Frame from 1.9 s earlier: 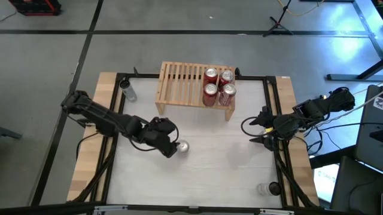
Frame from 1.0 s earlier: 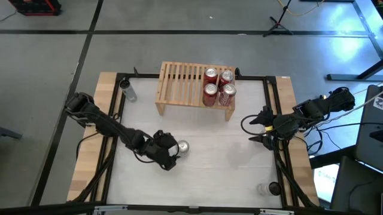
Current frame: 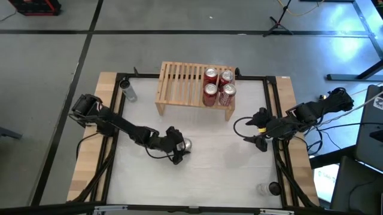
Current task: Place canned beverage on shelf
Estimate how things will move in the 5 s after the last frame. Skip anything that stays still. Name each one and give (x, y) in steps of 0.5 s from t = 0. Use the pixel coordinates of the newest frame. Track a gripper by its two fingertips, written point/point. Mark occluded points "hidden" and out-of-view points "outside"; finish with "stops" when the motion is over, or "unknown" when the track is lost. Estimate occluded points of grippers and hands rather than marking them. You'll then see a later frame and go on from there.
silver soda can: (186, 146) (192, 133) (187, 93) (184, 77) (189, 78) (191, 80) (193, 81) (195, 82) stops
robot's left gripper: (187, 141)/(190, 152) (195, 128)/(197, 139) (189, 87)/(192, 97) (188, 72)/(189, 81) (193, 72)/(192, 82) (196, 76)/(195, 85) (198, 79)/(197, 88) (199, 78)/(198, 88) (200, 76)/(199, 90) (201, 58)/(202, 73) (197, 87)/(196, 102)
robot's right gripper: (244, 139)/(246, 125) (245, 135)/(247, 121) (252, 125)/(253, 110) (251, 115)/(255, 102) (250, 115)/(255, 102) (246, 116)/(251, 104) (245, 116)/(250, 104) (245, 116)/(250, 104) (245, 117)/(250, 105) (245, 118)/(250, 106) (257, 130)/(261, 117)

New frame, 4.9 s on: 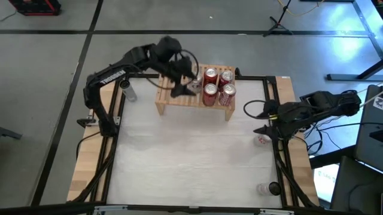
robot's left gripper: (197, 80)/(196, 95) (193, 109)/(196, 127) (183, 130)/(191, 147) (182, 131)/(190, 148) (182, 132)/(190, 148) (167, 130)/(172, 149) (150, 126)/(153, 146) (149, 125)/(152, 145) (149, 125)/(152, 145) (151, 128)/(153, 148) (164, 141)/(164, 160)
robot's right gripper: (253, 130)/(256, 118) (266, 130)/(272, 118) (267, 139)/(272, 128) (264, 139)/(271, 128) (264, 143)/(268, 132) (246, 143)/(249, 133) (212, 148)/(214, 137) (201, 151)/(203, 141) (200, 153)/(202, 142) (196, 157)/(198, 142) (211, 157)/(212, 139)

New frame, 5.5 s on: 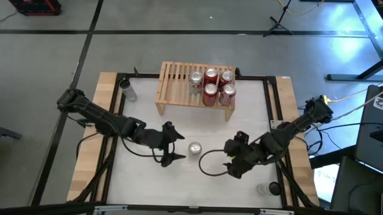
silver soda can: (194, 149) (194, 148) (194, 147) (194, 148) (193, 148) (193, 149) (193, 149) (193, 149) (194, 149) (195, 149) (196, 134)
robot's left gripper: (185, 139)/(186, 156) (194, 142)/(193, 159) (198, 142)/(197, 158) (191, 137)/(191, 153) (182, 140)/(181, 155) (187, 148)/(184, 163) (185, 153)/(181, 169) (192, 136)/(189, 152) (195, 142)/(192, 157) (197, 143)/(196, 156) (199, 137)/(200, 148)
robot's right gripper: (224, 163)/(228, 147) (224, 164)/(229, 149) (225, 166)/(230, 151) (223, 165)/(228, 150) (205, 157)/(212, 143) (198, 153)/(205, 140) (206, 149)/(212, 136) (210, 154)/(215, 139) (211, 157)/(216, 142) (211, 157)/(216, 143) (221, 150)/(228, 135)

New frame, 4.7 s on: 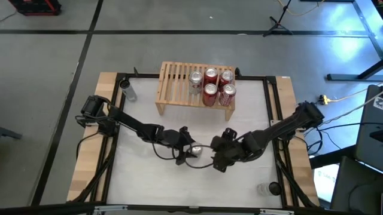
silver soda can: (196, 149) (196, 123) (193, 96) stops
robot's left gripper: (198, 145)/(197, 155) (198, 117)/(200, 128) (191, 90)/(197, 99) (194, 89)/(200, 98) (194, 87)/(199, 95) (193, 84)/(200, 95) (190, 77)/(197, 89) (157, 71)/(170, 80) (123, 75)/(138, 78) (118, 77)/(132, 82) (119, 79)/(132, 85)
robot's right gripper: (212, 157)/(217, 142) (229, 142)/(236, 127) (243, 128)/(249, 111) (247, 124)/(252, 108) stops

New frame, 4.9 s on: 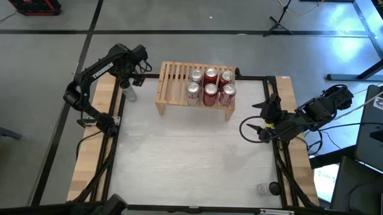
clear bottle with black cap: (128, 91) (128, 91) (132, 92) (135, 103) (138, 127) (150, 148) (159, 160) (164, 161) stops
robot's left gripper: (119, 78)/(133, 84) (119, 83)/(132, 90) (123, 88)/(131, 93) (131, 97)/(139, 100) (129, 123)/(136, 125) (138, 140)/(144, 146) (149, 154)/(155, 161) (150, 154)/(155, 162) (153, 154)/(159, 161) (157, 149)/(163, 156) (165, 137)/(171, 144)
robot's right gripper: (247, 124)/(252, 107) (247, 123)/(253, 106) (247, 122)/(253, 105) (247, 123)/(253, 106) (241, 130)/(246, 112) (214, 151)/(218, 133) (185, 167)/(188, 151) (176, 170)/(179, 156) (174, 163)/(174, 161) (173, 161)/(173, 160) (173, 159)/(173, 159)

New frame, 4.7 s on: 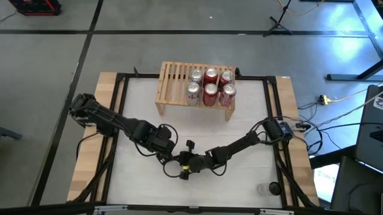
robot's left gripper: (160, 145)/(166, 152) (161, 141)/(167, 148) (158, 146)/(163, 154) (160, 148)/(166, 156) (160, 148)/(167, 158) (150, 140)/(157, 152) (153, 135)/(160, 146) (157, 145)/(162, 156) (155, 153)/(160, 165) (156, 155)/(160, 166) (158, 161)/(160, 173)
robot's right gripper: (173, 160)/(173, 159) (173, 160)/(173, 160) (172, 158)/(172, 158) (173, 158)/(173, 158) (173, 158)/(173, 158) (174, 165)/(174, 165) (169, 165)/(169, 165) (170, 162)/(170, 162) (172, 159)/(172, 159) (171, 154)/(171, 154) (178, 151)/(178, 150)

